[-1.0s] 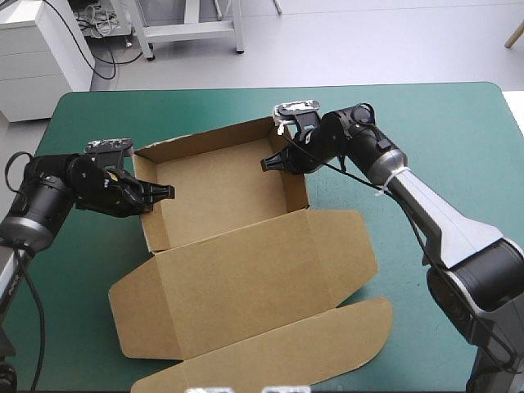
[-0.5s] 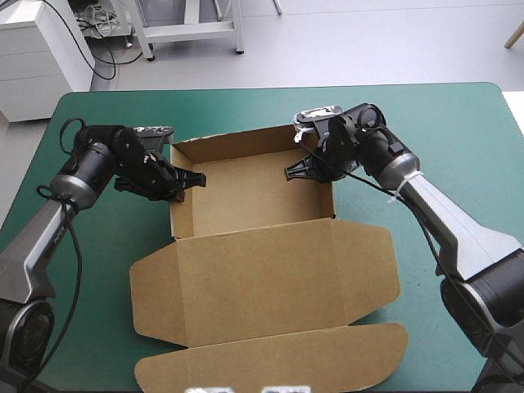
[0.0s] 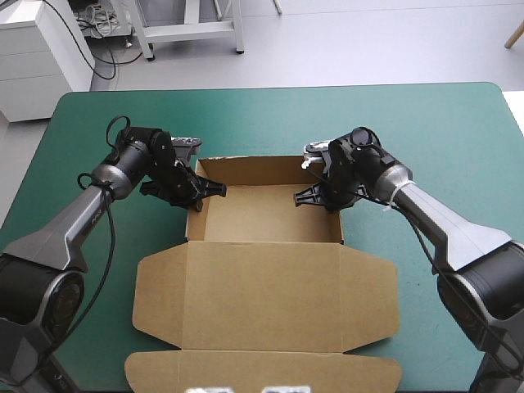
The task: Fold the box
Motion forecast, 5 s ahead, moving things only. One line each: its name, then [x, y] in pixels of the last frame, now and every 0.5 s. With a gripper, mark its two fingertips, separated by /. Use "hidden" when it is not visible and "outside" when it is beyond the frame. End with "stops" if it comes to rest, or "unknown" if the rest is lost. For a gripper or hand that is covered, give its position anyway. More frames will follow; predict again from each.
brown cardboard box: [265, 289] [265, 287] [265, 287] [265, 287] [265, 287] [266, 287] [267, 289] [388, 242] [444, 246] [450, 247] [450, 247]
left gripper: [194, 208]/[201, 208] [199, 204]/[213, 206] [203, 173]/[221, 173] [180, 157]/[201, 161] [140, 161]/[164, 175] [117, 203]/[140, 227] [119, 296]/[134, 331] [120, 313]/[133, 350] stops
right gripper: [329, 208]/[336, 208] [324, 203]/[342, 201] [319, 181]/[342, 178] [319, 175]/[342, 172] [323, 186]/[345, 182] [326, 194]/[343, 191] [327, 199]/[335, 198] [473, 174]/[480, 175] outside outside outside

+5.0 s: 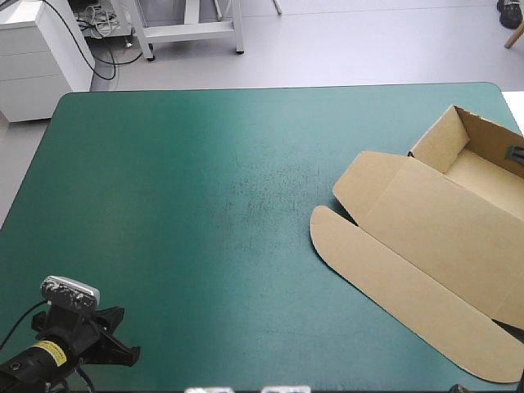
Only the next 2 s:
right gripper: outside [494, 237]/[522, 229] [461, 310]/[503, 307] [454, 325]/[495, 321] [447, 339]/[488, 333]

